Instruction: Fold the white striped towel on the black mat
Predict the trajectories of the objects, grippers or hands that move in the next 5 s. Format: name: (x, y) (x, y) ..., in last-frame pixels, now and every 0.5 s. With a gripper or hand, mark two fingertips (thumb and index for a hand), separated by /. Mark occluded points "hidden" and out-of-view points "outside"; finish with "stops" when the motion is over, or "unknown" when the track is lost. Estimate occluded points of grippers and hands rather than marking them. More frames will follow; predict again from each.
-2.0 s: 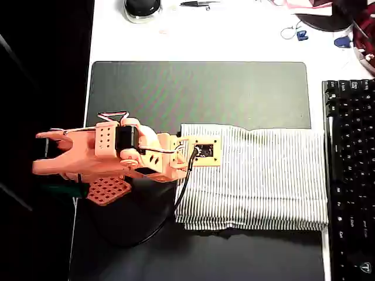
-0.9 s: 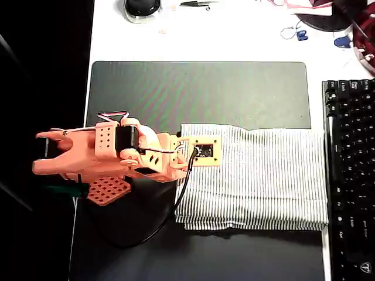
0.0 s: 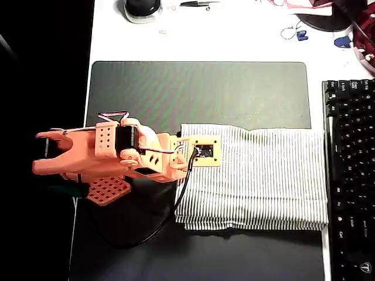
white striped towel: (252, 178) (252, 178) (251, 157) (247, 174) stops
orange robot gripper: (178, 164)/(178, 160) (178, 164)/(178, 160) (178, 166)/(178, 161) (178, 166)/(178, 161) (178, 165)/(178, 161) (178, 163)/(178, 158) (181, 150)/(181, 145) (187, 130)/(187, 124) (196, 108)/(196, 102) (214, 81)/(216, 68) (227, 97)/(232, 71)
human hand on the left: outside (245, 213)/(277, 203) (173, 67)/(182, 52) (52, 66)/(61, 46) outside outside outside outside outside outside outside
human hand on the right: outside (192, 258)/(240, 242) (195, 229)/(221, 220) (184, 255)/(214, 249) outside outside outside outside outside outside outside

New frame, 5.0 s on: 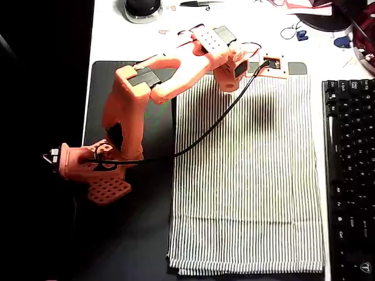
white striped towel: (247, 174) (247, 174) (246, 175) (246, 178) (246, 218) (246, 221) (246, 221) (245, 221) (246, 223) (246, 224) (244, 203)
orange robot gripper: (227, 97)/(232, 71) (234, 97)/(238, 73) (236, 86)/(238, 80) (236, 95)/(238, 90) (223, 193)/(224, 188) (225, 233)/(227, 228) (213, 215)/(215, 210) (200, 198)/(202, 193) (200, 191)/(201, 186) (201, 186)/(202, 180) (213, 144)/(213, 138)

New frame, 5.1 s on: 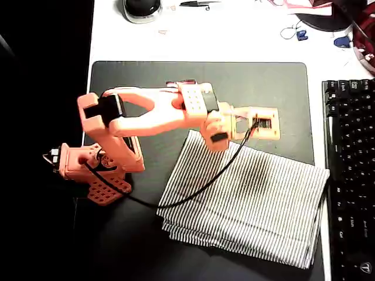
white striped towel: (244, 200) (244, 200) (244, 200) (244, 200) (248, 176) stops
orange robot gripper: (214, 137)/(214, 131) (218, 127)/(218, 121) (256, 158)/(258, 152) (268, 165)/(269, 159) (264, 132)/(265, 126) (248, 132)/(249, 126) (219, 143)/(220, 138) (186, 157)/(186, 152) (181, 160)/(181, 155) (177, 161)/(177, 157) (177, 164)/(177, 160)

